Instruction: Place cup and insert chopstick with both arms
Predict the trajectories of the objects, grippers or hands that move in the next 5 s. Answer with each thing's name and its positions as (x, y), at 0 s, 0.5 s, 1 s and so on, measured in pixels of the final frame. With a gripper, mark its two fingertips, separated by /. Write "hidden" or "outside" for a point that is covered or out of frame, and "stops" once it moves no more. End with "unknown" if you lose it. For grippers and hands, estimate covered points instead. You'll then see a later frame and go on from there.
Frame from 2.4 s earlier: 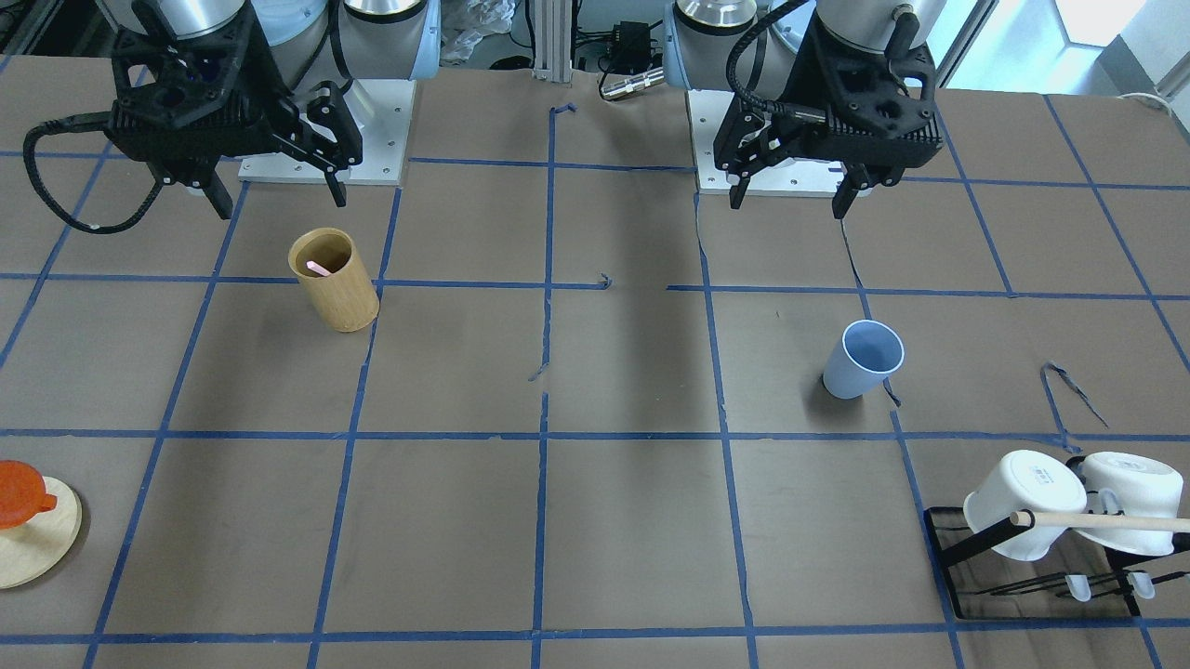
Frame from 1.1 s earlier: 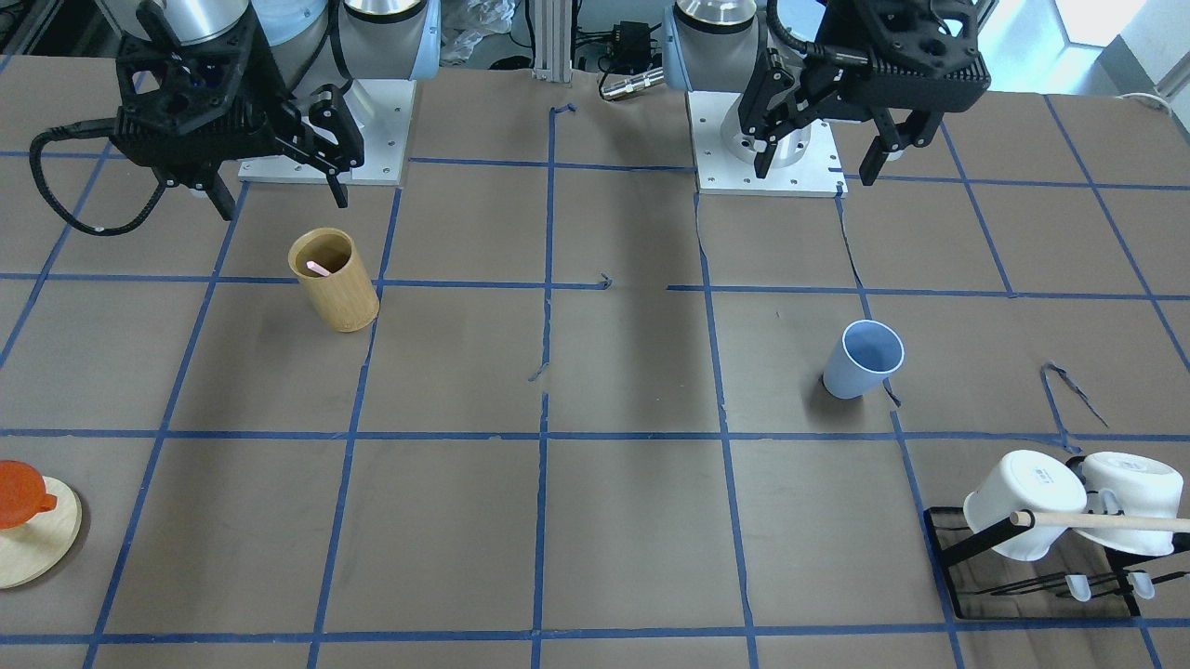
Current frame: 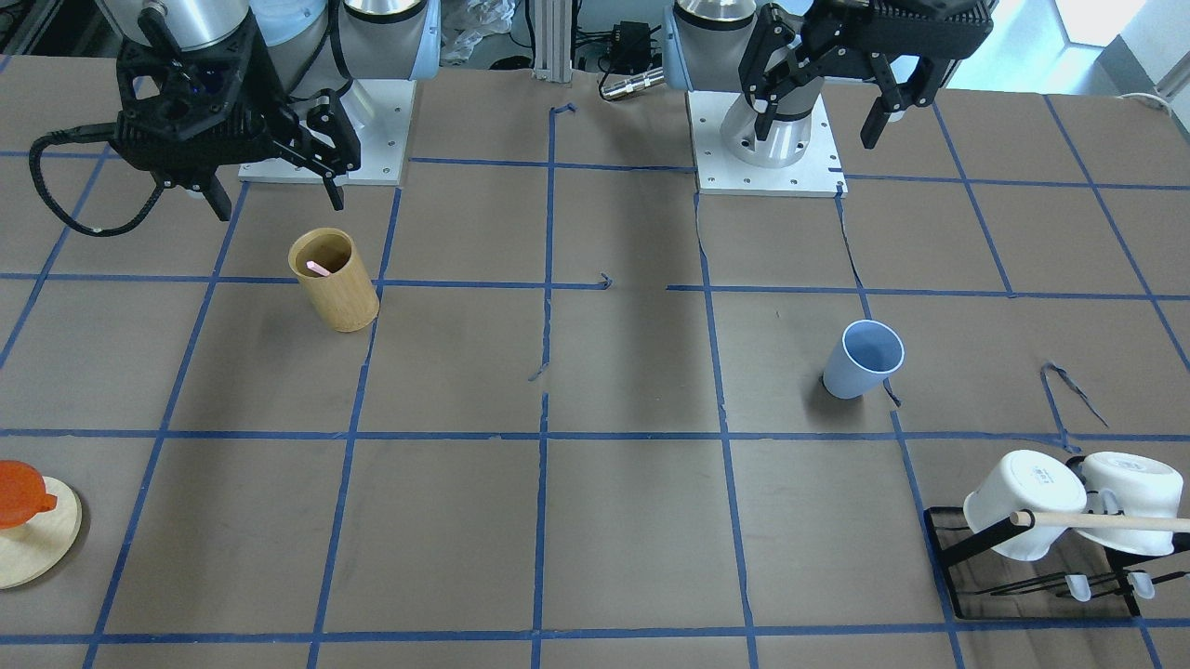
light blue cup: (863, 359) (863, 359) (863, 359) (863, 359) (863, 359) (863, 359) (863, 359) (863, 359) (827, 359) (773, 361) (636, 367)
pink chopstick: (333, 282) (333, 282) (333, 282) (333, 282) (333, 282) (324, 272) (314, 260) (303, 247) (278, 218) (267, 203) (295, 221)
robot's left gripper: (860, 144)/(764, 138) (860, 145)/(764, 138) (868, 180)/(775, 173) (895, 284)/(814, 281) (894, 344)/(819, 339) (871, 356)/(804, 351) (865, 351)/(807, 349) (849, 347)/(826, 347) (835, 346)/(832, 347) (742, 343)/(739, 343) (607, 343)/(604, 344)
robot's right gripper: (336, 205)/(234, 213) (339, 231)/(249, 237) (355, 240)/(275, 246) (360, 263)/(287, 269) (350, 264)/(298, 268) (322, 266)/(311, 266) (317, 263)/(310, 263) (282, 219)/(273, 219) (251, 171)/(242, 171) (253, 176)/(243, 177) (280, 191)/(270, 192)

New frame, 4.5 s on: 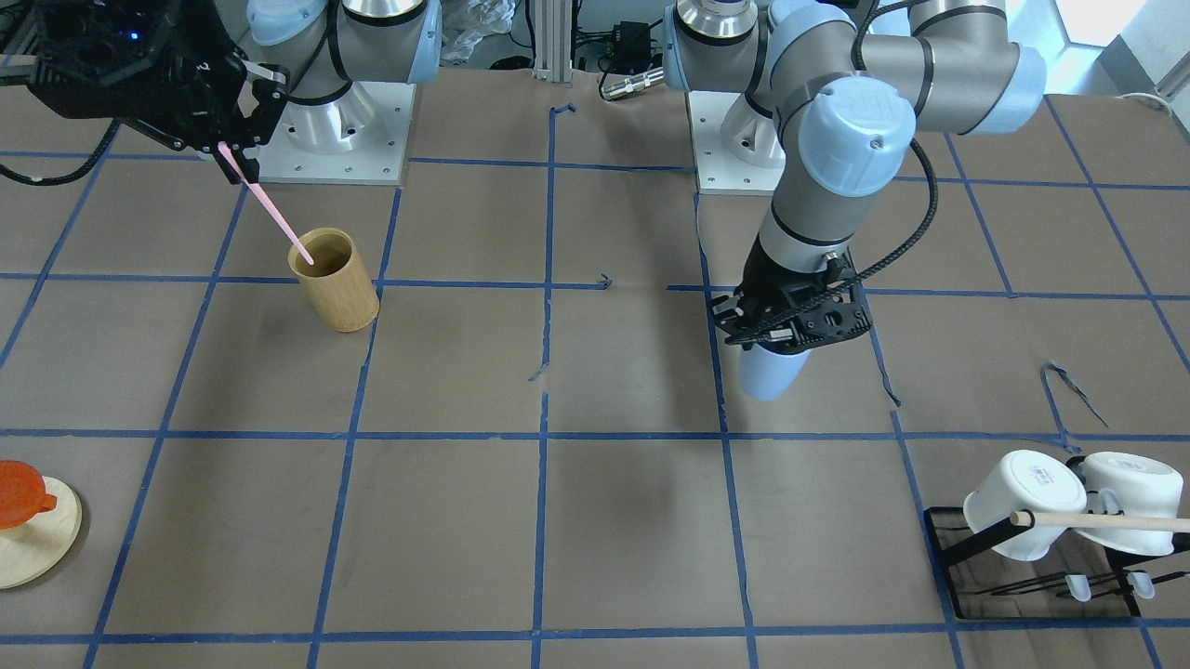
light blue cup: (777, 361) (640, 367) (577, 403) (553, 403) (541, 407) stops
pink chopstick: (266, 203) (294, 221) (312, 234) (315, 241) (317, 246) (323, 252) (362, 268) (439, 293) (495, 316) (512, 339) (524, 361)
robot's left gripper: (746, 342)/(743, 343) (609, 342)/(606, 343) (555, 386)/(552, 387) (527, 390)/(524, 391) (522, 392)/(518, 392) (544, 389)/(501, 398) (621, 358)/(543, 370) (733, 292)/(648, 290) (786, 231)/(699, 223) (815, 225)/(724, 216) (818, 262)/(727, 253)
robot's right gripper: (253, 176)/(243, 176) (279, 190)/(269, 191) (301, 209)/(291, 210) (303, 216)/(293, 218) (306, 219)/(296, 221) (307, 222)/(298, 224) (342, 234)/(332, 236) (436, 262)/(427, 264) (492, 286)/(483, 287) (527, 329)/(519, 330) (527, 334)/(519, 336)

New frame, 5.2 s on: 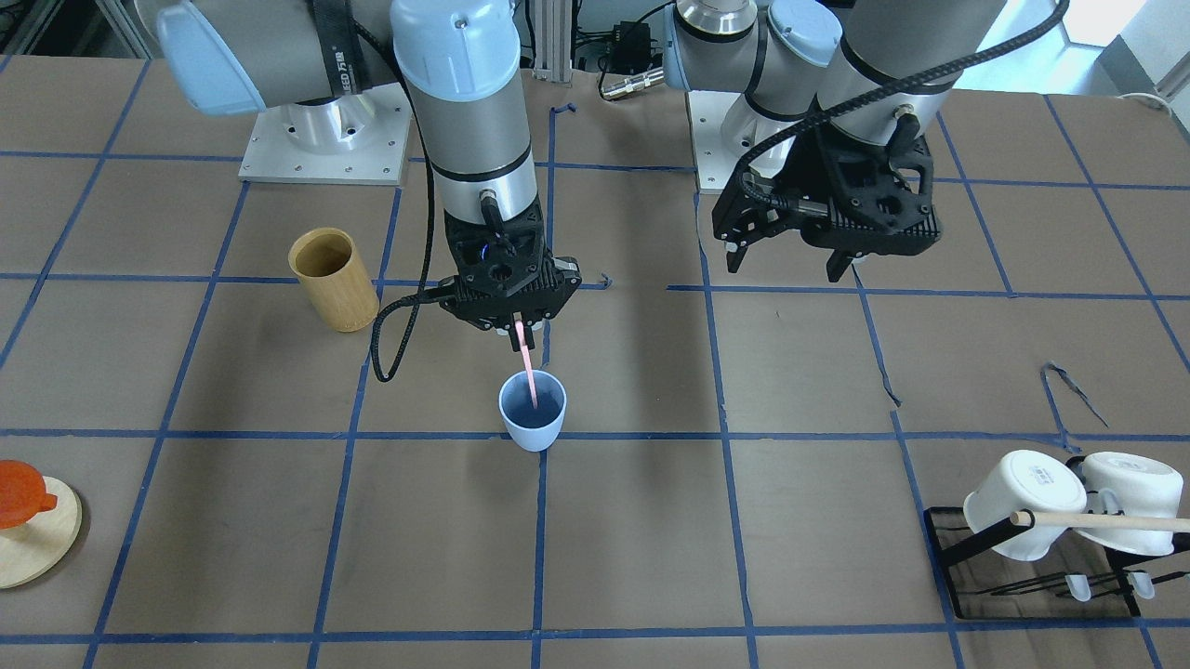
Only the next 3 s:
pink chopstick: (528, 370) (527, 384) (508, 418) stops
robot's left gripper: (825, 270)/(734, 262) (849, 229)/(755, 222) (846, 252)/(752, 243) (863, 278)/(768, 273) (873, 292)/(776, 287) (863, 286)/(769, 283) (878, 285)/(784, 287)
robot's right gripper: (525, 341)/(517, 342) (520, 355)/(513, 356) (542, 354)/(487, 362) (487, 319)/(393, 328) (344, 224)/(255, 236) (319, 199)/(210, 211) (316, 203)/(207, 211)

